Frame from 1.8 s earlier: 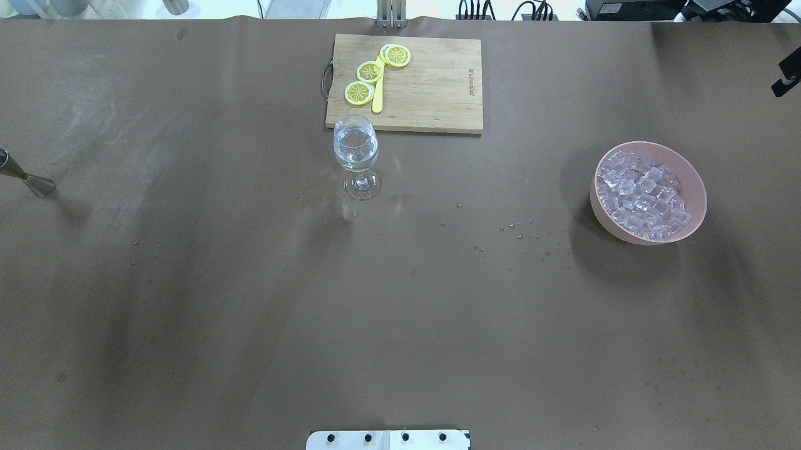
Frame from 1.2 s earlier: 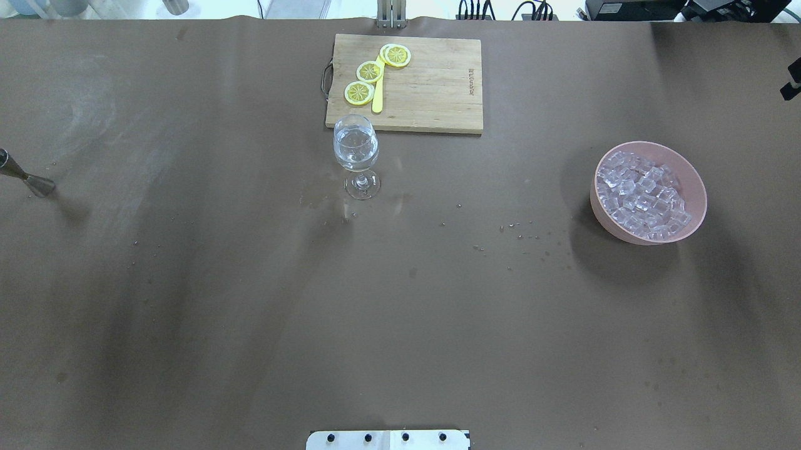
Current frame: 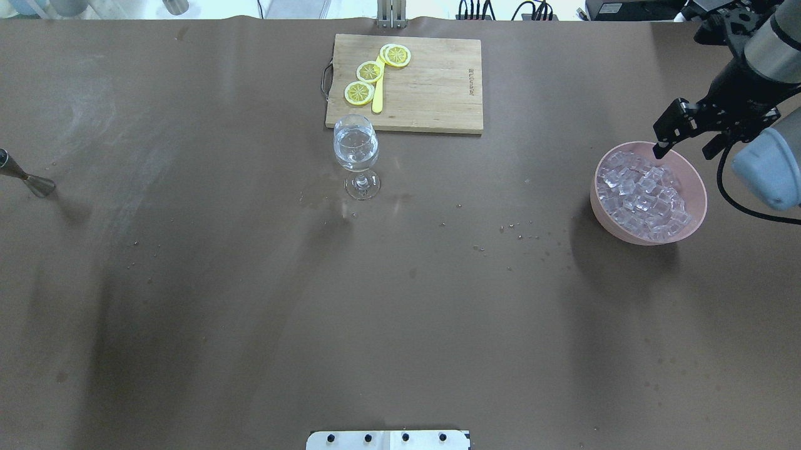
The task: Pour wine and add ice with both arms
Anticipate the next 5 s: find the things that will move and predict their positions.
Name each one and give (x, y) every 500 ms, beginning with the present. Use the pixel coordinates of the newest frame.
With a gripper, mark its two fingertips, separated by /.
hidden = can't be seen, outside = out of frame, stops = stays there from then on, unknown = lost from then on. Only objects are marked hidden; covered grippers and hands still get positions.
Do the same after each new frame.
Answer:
robot's left gripper: outside outside outside outside outside/(13, 181) outside/(32, 177) outside/(33, 175) outside/(25, 172) outside/(37, 177) (0, 181)/(45, 175) (13, 176)/(53, 171)
robot's right gripper: (655, 155)/(705, 156) (665, 194)/(699, 192) (668, 206)/(699, 205) (650, 209)/(676, 208) (644, 214)/(669, 214) (643, 221)/(669, 220) (646, 225)/(670, 225) (648, 228)/(668, 227) (647, 226)/(660, 226) (632, 219)/(645, 219) (628, 205)/(641, 205)

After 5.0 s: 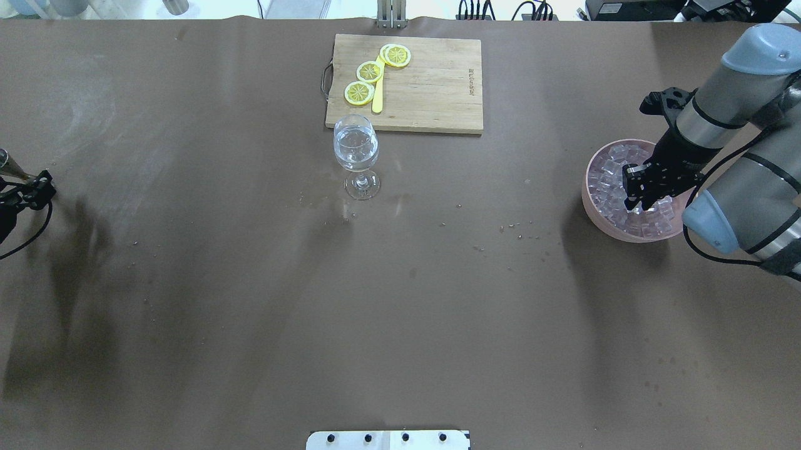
steel jigger: (23, 174) (23, 174) (23, 174) (23, 174) (23, 174) (23, 174) (23, 174) (23, 174) (23, 172) (26, 163) (32, 145)
robot's left gripper: (12, 176)/(53, 171) (20, 174)/(54, 170) (17, 176)/(51, 172) (20, 176)/(44, 174) (23, 176)/(44, 173) (21, 174)/(41, 172) (20, 174)/(39, 172) (23, 173)/(35, 171) (24, 169)/(35, 168) (27, 164)/(37, 162) (29, 148)/(40, 148)
robot's right gripper: (628, 205)/(641, 205) (640, 195)/(640, 195) (640, 187)/(640, 187) (625, 173)/(642, 173) (613, 166)/(650, 165) (610, 164)/(643, 163) (610, 164)/(641, 163) (611, 169)/(642, 170) (615, 179)/(646, 181) (616, 185)/(636, 186) (611, 185)/(627, 186)

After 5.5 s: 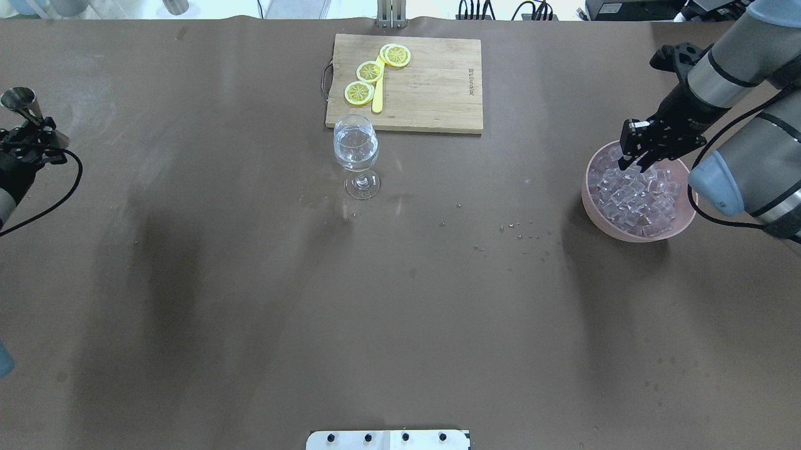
steel jigger: (39, 121) (54, 94) (74, 74) (124, 73) (204, 91) (247, 106) (268, 122) (283, 130) (293, 131) (303, 132) (308, 131)
clear ice cube: (631, 171) (637, 156) (631, 140) (631, 131) (636, 128) (639, 125) (640, 122) (641, 120) stops
robot's left gripper: (38, 120)/(51, 121) (57, 83)/(70, 84) (70, 72)/(84, 73) (117, 63)/(131, 64) (219, 94)/(232, 96) (245, 112)/(258, 114) (257, 127)/(270, 130) (280, 137)/(292, 141) (289, 136)/(301, 140) (292, 134)/(304, 139) (298, 134)/(309, 139)
robot's right gripper: (620, 171)/(636, 172) (627, 150)/(644, 152) (618, 134)/(635, 136) (613, 127)/(630, 129) (624, 124)/(641, 125) (627, 122)/(644, 123) (627, 121)/(645, 121) (630, 118)/(648, 119) (629, 116)/(646, 117) (628, 113)/(646, 114) (618, 112)/(636, 113)

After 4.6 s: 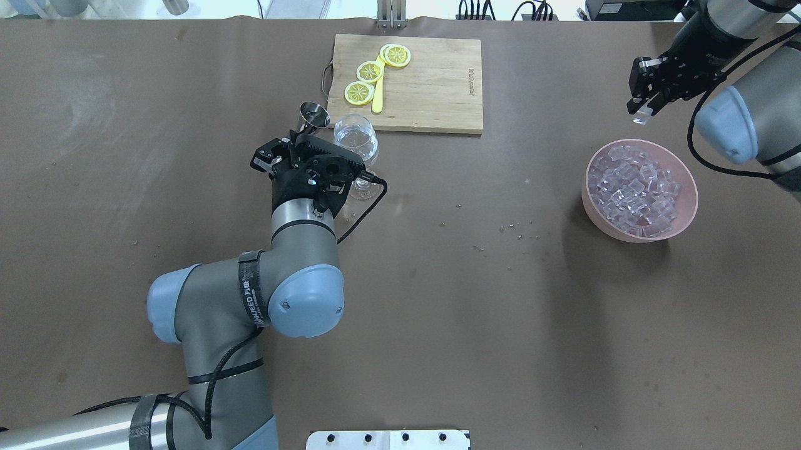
steel jigger: (304, 132) (308, 131) (312, 129) (312, 126) (313, 124) (313, 122) (308, 120) (304, 119) (307, 122) (313, 122) (304, 107)
robot's left gripper: (293, 134)/(305, 139) (298, 134)/(309, 139) (302, 132)/(312, 137) (298, 128)/(309, 134) (304, 125)/(314, 131) (302, 118)/(311, 124) (297, 114)/(306, 121) (293, 116)/(302, 123) (296, 117)/(305, 124) (305, 118)/(315, 125) (288, 106)/(300, 112)

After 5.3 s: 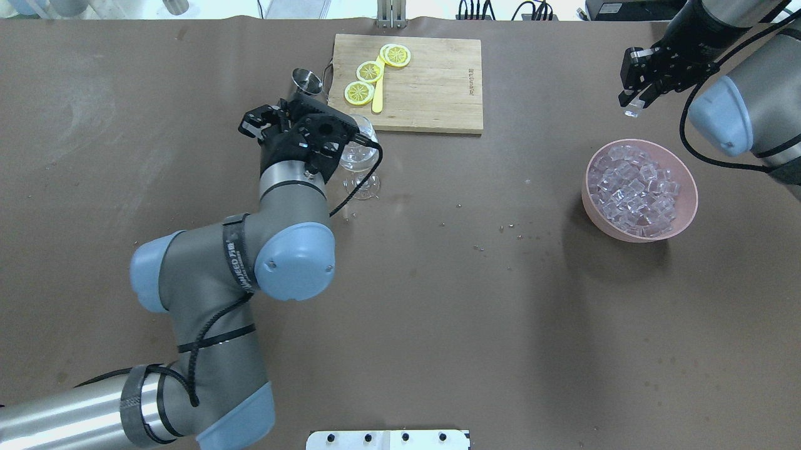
steel jigger: (299, 99) (187, 60) (96, 65) (33, 80) (10, 93) hidden (1, 144) (3, 147) (10, 152) (18, 157) (23, 161)
clear ice cube: (633, 109) (582, 100) (492, 115) (405, 120) (350, 115) (347, 124) (353, 139) stops
robot's left gripper: (251, 90)/(264, 96) (185, 71)/(199, 75) (88, 73)/(100, 76) (27, 77)/(39, 78) outside outside outside outside (11, 151)/(22, 151) (20, 158)/(31, 158) (22, 159)/(32, 160)
robot's right gripper: (618, 105)/(635, 106) (576, 96)/(595, 98) (486, 112)/(505, 116) (387, 115)/(406, 121) (342, 112)/(360, 118) (338, 112)/(356, 118) (337, 107)/(366, 116) (347, 90)/(398, 107) (454, 76)/(504, 88) (577, 74)/(626, 80) (693, 80)/(743, 79)

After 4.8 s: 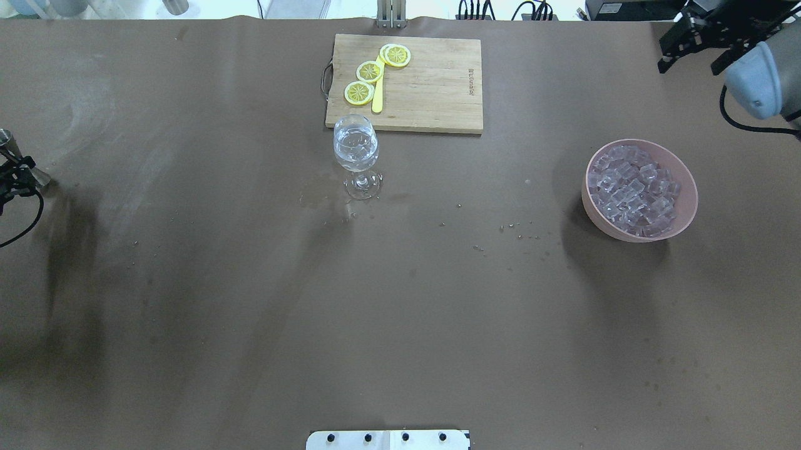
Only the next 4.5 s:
robot's left gripper: (22, 159)/(32, 159) (24, 161)/(34, 161) (26, 162)/(37, 162) (13, 163)/(47, 164) (3, 166)/(46, 167) outside/(30, 177) outside/(26, 176) outside/(13, 154) outside/(0, 141) outside
robot's right gripper: (659, 74)/(709, 75) (760, 111)/outside outside outside outside outside outside outside outside outside

